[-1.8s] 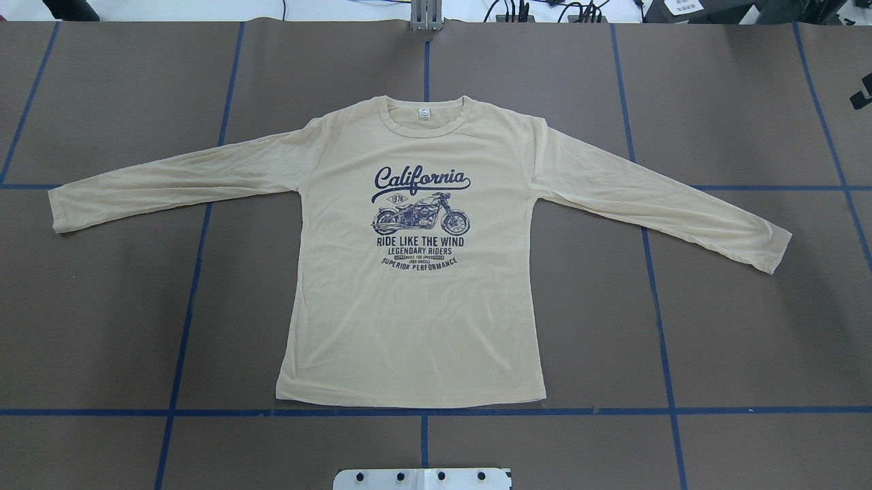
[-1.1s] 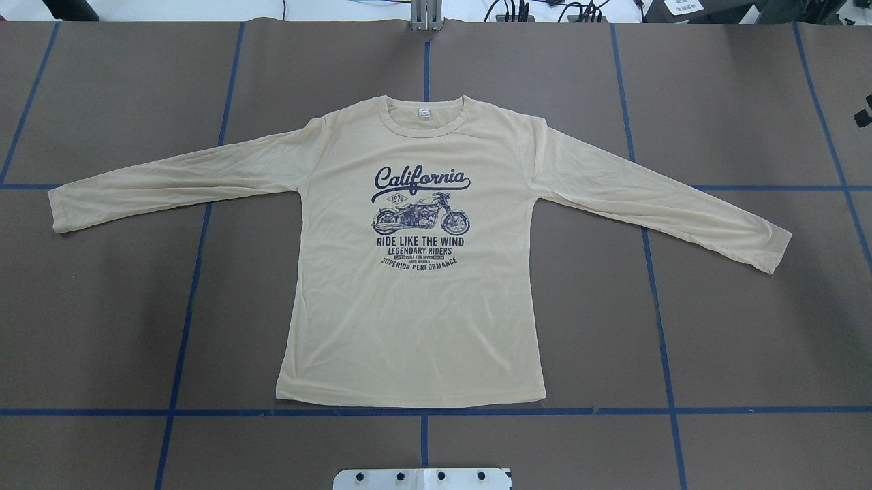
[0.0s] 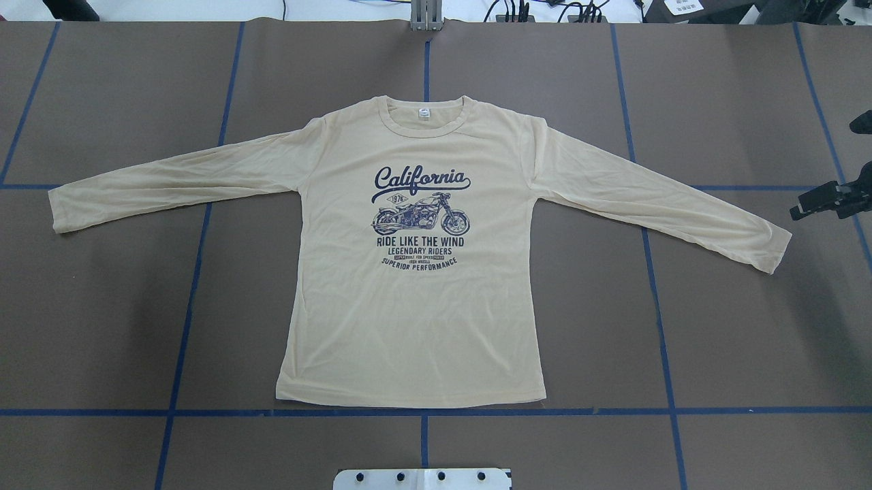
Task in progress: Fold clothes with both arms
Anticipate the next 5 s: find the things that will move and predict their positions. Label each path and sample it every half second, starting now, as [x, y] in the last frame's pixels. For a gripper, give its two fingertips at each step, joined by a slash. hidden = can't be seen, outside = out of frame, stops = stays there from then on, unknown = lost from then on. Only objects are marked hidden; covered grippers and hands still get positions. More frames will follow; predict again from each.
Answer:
cream long-sleeve shirt: [416, 242] [416, 242] [416, 242] [416, 242] [416, 242] [414, 242] [407, 242] [395, 244] [384, 246] stops
robot's left gripper: outside outside outside outside outside outside outside outside outside outside outside/[20, 158]
robot's right gripper: [785, 218]/[828, 218] [775, 223]/[818, 224] [771, 225]/[812, 226] [767, 232]/[805, 233] [771, 234]/[788, 236] [767, 219]/[768, 219] [673, 166]/[674, 167] [475, 138]/[475, 139] [345, 121]/[346, 121] [305, 125]/[306, 125] [291, 119]/[299, 124]

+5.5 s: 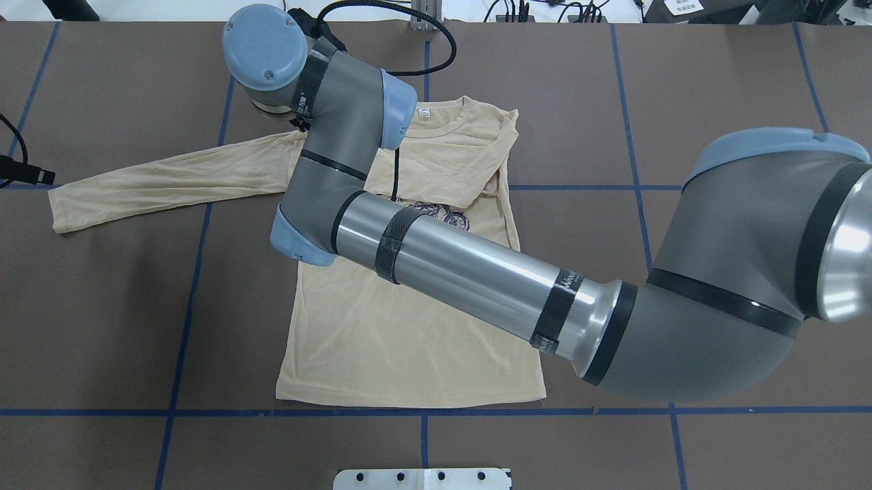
cream long-sleeve shirt: [381, 248] [381, 248] [381, 248] [381, 248] [381, 248] [381, 248] [381, 248] [381, 248] [383, 248] [392, 250] [406, 254]
robot's left gripper: [11, 165]/[52, 178] [24, 169]/[61, 179] [26, 164]/[61, 172] [30, 173]/[59, 179] [34, 180]/[63, 186] [42, 185]/[67, 190] [46, 188]/[66, 193] [50, 191]/[64, 195] [81, 190]/[81, 191] [185, 139]/[186, 139] [372, 139]/[372, 139]
robot's right gripper: [269, 100]/[304, 126] [339, 92]/[383, 124] [421, 90]/[466, 118] [436, 87]/[480, 115] [438, 88]/[482, 116] [437, 89]/[482, 117] [436, 89]/[481, 118] [436, 90]/[480, 118] [446, 94]/[490, 122] [536, 111]/[581, 127] [629, 126]/[675, 130]

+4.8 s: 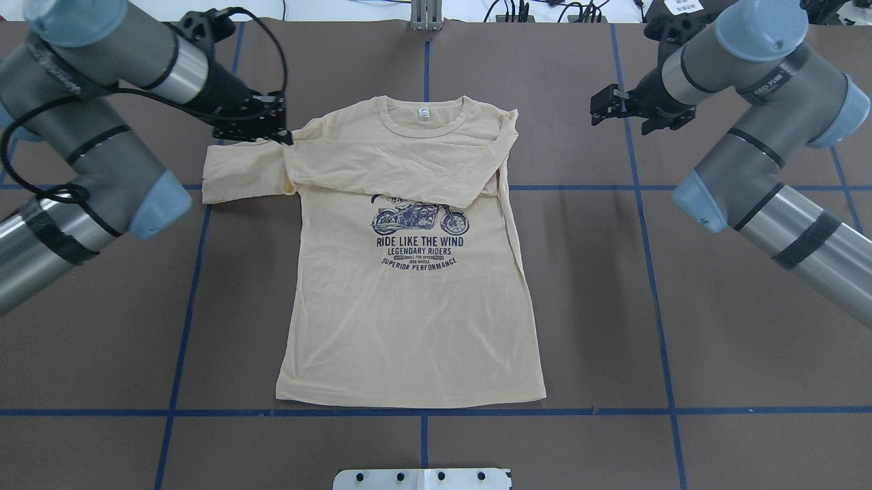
robot's left gripper: [287, 140]/[288, 140] [461, 129]/[462, 128] [510, 142]/[512, 141] [471, 139]/[509, 116] [384, 163]/[421, 144] [373, 164]/[409, 146] [372, 165]/[408, 146] [371, 165]/[407, 147] [372, 166]/[408, 147] [359, 174]/[396, 155] [322, 252]/[359, 232]
robot's right gripper: [592, 120]/[638, 128] [650, 134]/[696, 136] [658, 141]/[704, 142] [625, 168]/[670, 177] [535, 272]/[580, 294] [511, 353]/[556, 383] [515, 370]/[559, 399] [517, 378]/[554, 402] [530, 395]/[535, 398] [537, 398]/[537, 398] [541, 399]/[541, 399]

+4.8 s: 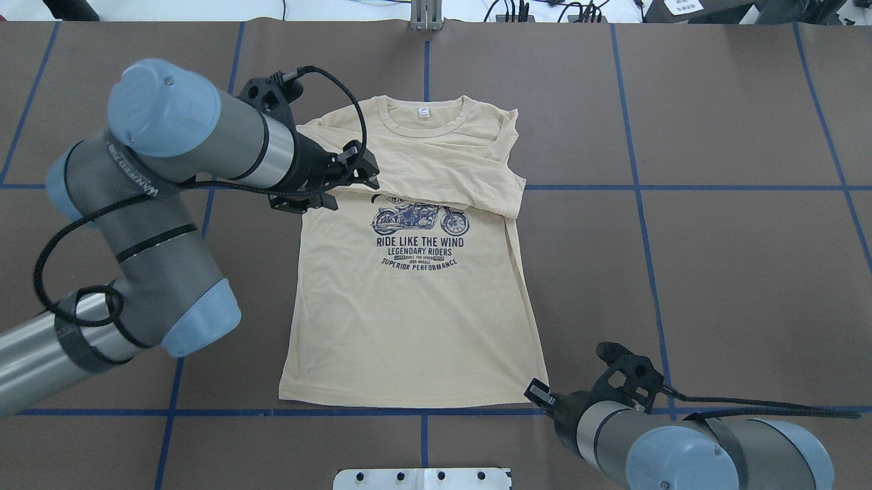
cream long-sleeve shirt: [411, 257] [411, 257] [411, 257] [411, 257] [411, 257] [411, 257] [411, 257] [411, 257] [413, 245] [412, 221] [412, 195]
robot's left gripper: [338, 204]/[376, 185] [306, 292]/[343, 270] [286, 334]/[319, 313] [279, 353]/[310, 334] [280, 378]/[310, 359] [275, 393]/[304, 376] [276, 398]/[302, 383] [290, 395]/[291, 395] [291, 369]/[291, 368] [304, 215]/[305, 215] [288, 156]/[289, 156]
robot's right gripper: [540, 398]/[541, 399] [540, 399]/[541, 400] [540, 399]/[541, 399] [540, 399]/[540, 399] [540, 400]/[540, 400] [539, 401]/[540, 401] [539, 400]/[540, 401] [539, 400]/[540, 400] [544, 370]/[544, 370] [529, 245]/[530, 245] [526, 154]/[527, 154]

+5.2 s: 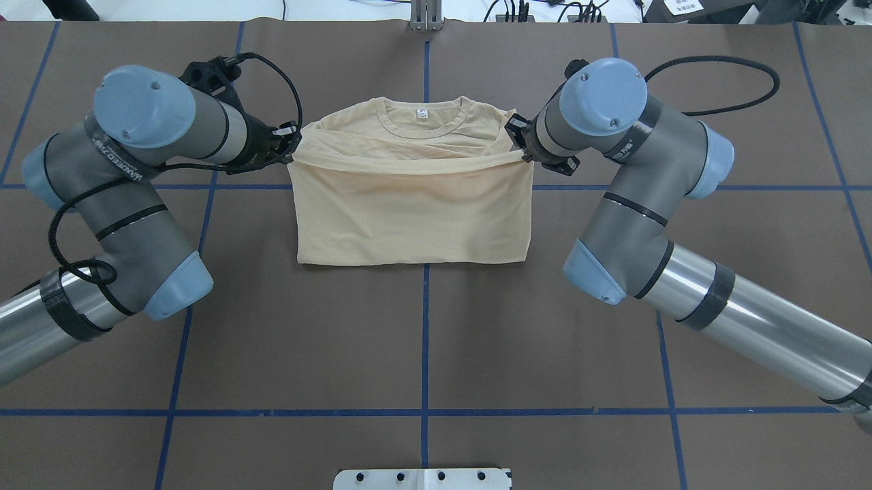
cream long-sleeve shirt: [411, 185] [411, 178] [410, 172] [410, 170] [410, 170] [410, 170] [410, 170] [415, 177] [427, 191] [438, 206] [460, 248]
robot's left gripper: [284, 145]/[285, 145] [295, 123]/[295, 123] [294, 111]/[294, 110] [293, 110]/[294, 110] [278, 97]/[292, 91] [275, 94]/[289, 88] [273, 95]/[288, 89] [271, 97]/[286, 92] [271, 97]/[287, 91] [275, 99]/[290, 93] [283, 119]/[299, 112]
robot's right gripper: [522, 140]/[523, 140] [521, 119]/[521, 119] [521, 112]/[522, 113] [517, 113]/[518, 113] [499, 86]/[528, 102] [507, 137]/[543, 160] [497, 186]/[533, 211] [492, 210]/[528, 234] [510, 212]/[517, 216] [521, 226]/[522, 226] [525, 359]/[527, 360]

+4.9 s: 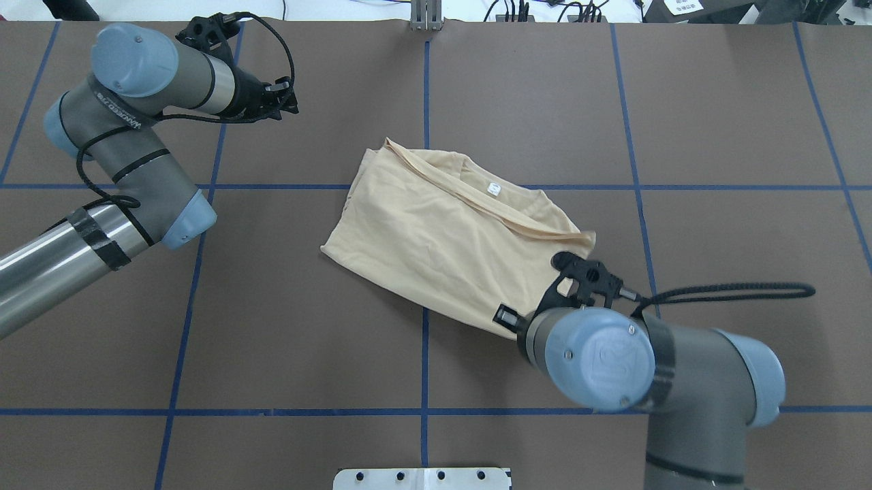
cream long-sleeve shirt: [458, 240] [469, 287] [477, 317] [477, 317] [477, 317] [477, 317] [477, 317] [459, 308] [403, 265] [371, 238] [371, 238]
robot's left gripper: [283, 115]/[298, 109] [297, 144]/[313, 136] [331, 225]/[350, 212] [332, 279]/[353, 269] [335, 301]/[356, 292] [339, 303]/[356, 295] [342, 301]/[353, 296] [339, 272]/[339, 272] [311, 163]/[312, 163] [292, 120]/[306, 116] [287, 112]/[302, 107]
robot's right gripper: [526, 330]/[528, 330] [517, 430]/[537, 440] [503, 366]/[559, 398] [507, 290]/[562, 321] [502, 274]/[555, 304] [503, 271]/[556, 301] [506, 267]/[558, 298] [507, 267]/[559, 298] [502, 277]/[554, 307] [467, 316]/[512, 351] [423, 311]/[455, 354]

